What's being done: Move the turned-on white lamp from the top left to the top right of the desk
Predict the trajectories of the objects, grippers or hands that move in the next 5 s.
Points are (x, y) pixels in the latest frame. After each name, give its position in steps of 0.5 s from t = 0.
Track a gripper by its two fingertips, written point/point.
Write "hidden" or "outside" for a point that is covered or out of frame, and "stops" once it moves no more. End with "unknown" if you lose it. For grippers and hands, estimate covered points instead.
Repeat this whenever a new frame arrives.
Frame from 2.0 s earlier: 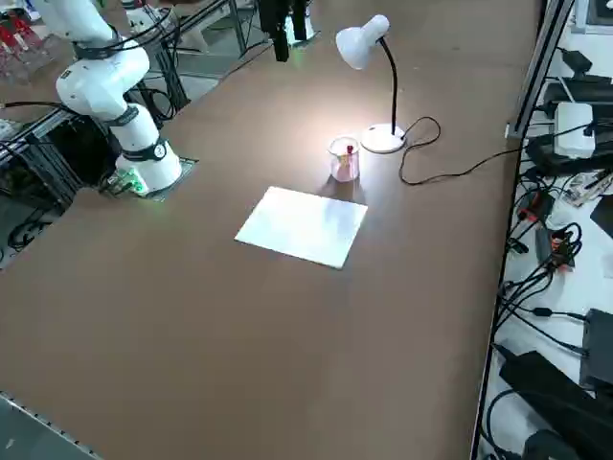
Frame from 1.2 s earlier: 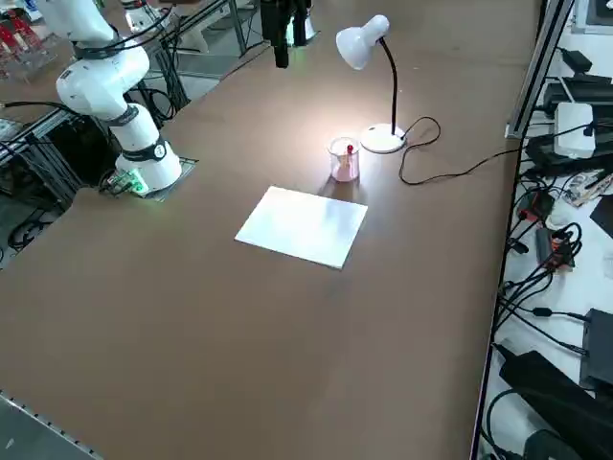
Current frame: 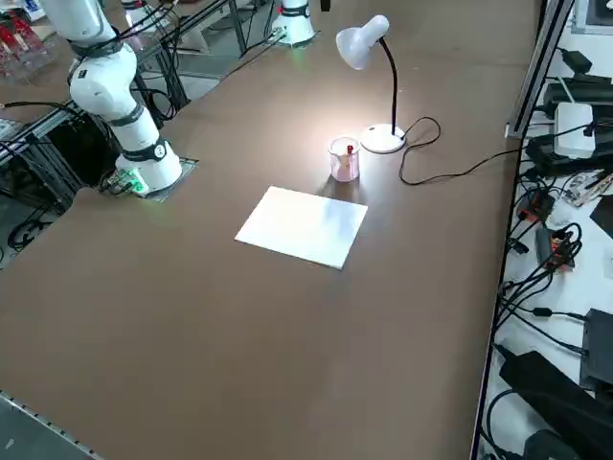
white gooseneck desk lamp: (372, 84) (372, 84) (372, 84) (372, 84) (373, 83) (375, 81) (365, 104) (344, 150) (324, 197) (317, 223) (325, 229)
gripper: (327, 9)/outside (349, 3)/outside (368, 20)/(380, 8) (376, 29)/(388, 18) (377, 36)/(389, 25) (381, 41)/(390, 33) (401, 21)/(416, 8) (397, 17)/(427, 1) (336, 124)/(377, 116) (312, 184)/(350, 177) (337, 191)/(372, 180)

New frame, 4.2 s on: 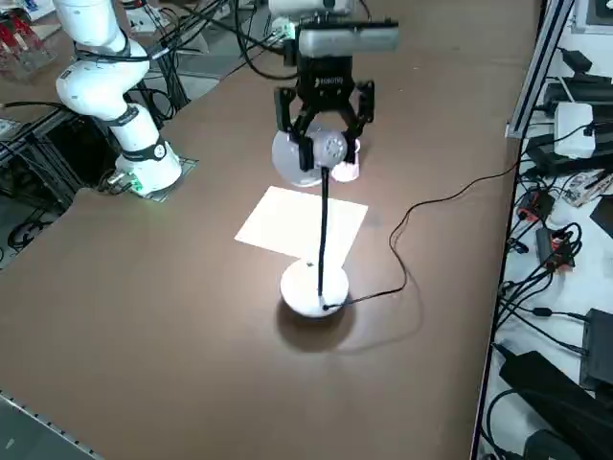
white gooseneck desk lamp: (313, 220) (321, 226) (329, 232) stops
gripper: (308, 172)/(348, 166) (330, 184)/(367, 174) (335, 196)/(369, 185) (334, 197)/(368, 186) (333, 196)/(367, 186) (332, 193)/(366, 183) (324, 193)/(366, 181) (323, 190)/(368, 178) (316, 158)/(367, 145) (300, 100)/(352, 80) (267, 68)/(298, 48)

